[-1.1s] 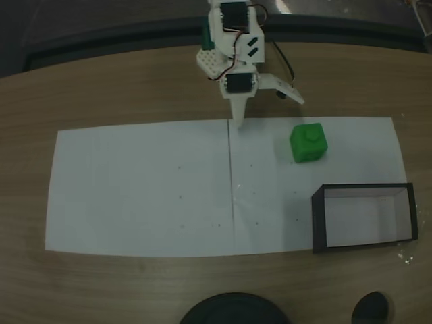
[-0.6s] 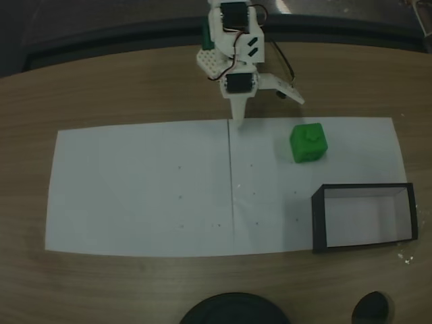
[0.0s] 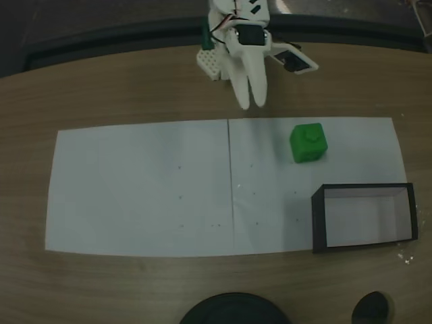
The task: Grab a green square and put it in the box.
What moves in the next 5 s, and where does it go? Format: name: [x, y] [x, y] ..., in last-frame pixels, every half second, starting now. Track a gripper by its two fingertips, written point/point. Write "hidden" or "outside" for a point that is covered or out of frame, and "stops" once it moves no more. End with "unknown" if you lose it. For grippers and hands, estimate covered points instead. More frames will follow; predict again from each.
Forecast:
green toy block: [308, 142] [308, 142] [308, 142] [308, 142] [308, 142] [318, 138] [330, 133] [372, 158] [377, 202] [371, 217] [369, 218]
white robot gripper: [245, 109]/[261, 106] [274, 98]/[306, 116] [291, 105]/[331, 137] [294, 118]/[329, 149] [294, 125]/[324, 151] [304, 123]/[332, 145] [316, 118]/[343, 135] [355, 146]/[382, 159] [360, 192]/[386, 211] [336, 181]/[361, 202] [287, 129]/[301, 139]

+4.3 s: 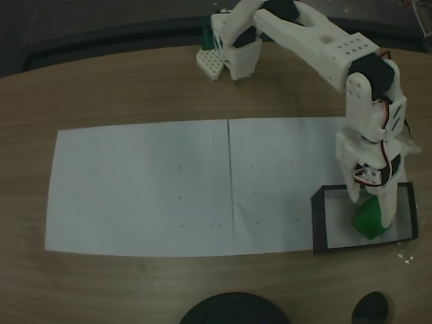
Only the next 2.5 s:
white robot gripper: [355, 201]/[385, 227] [307, 150]/[325, 164] [258, 98]/[265, 101] [229, 93]/[229, 95] [230, 136]/[230, 139] [238, 124]/[238, 128]

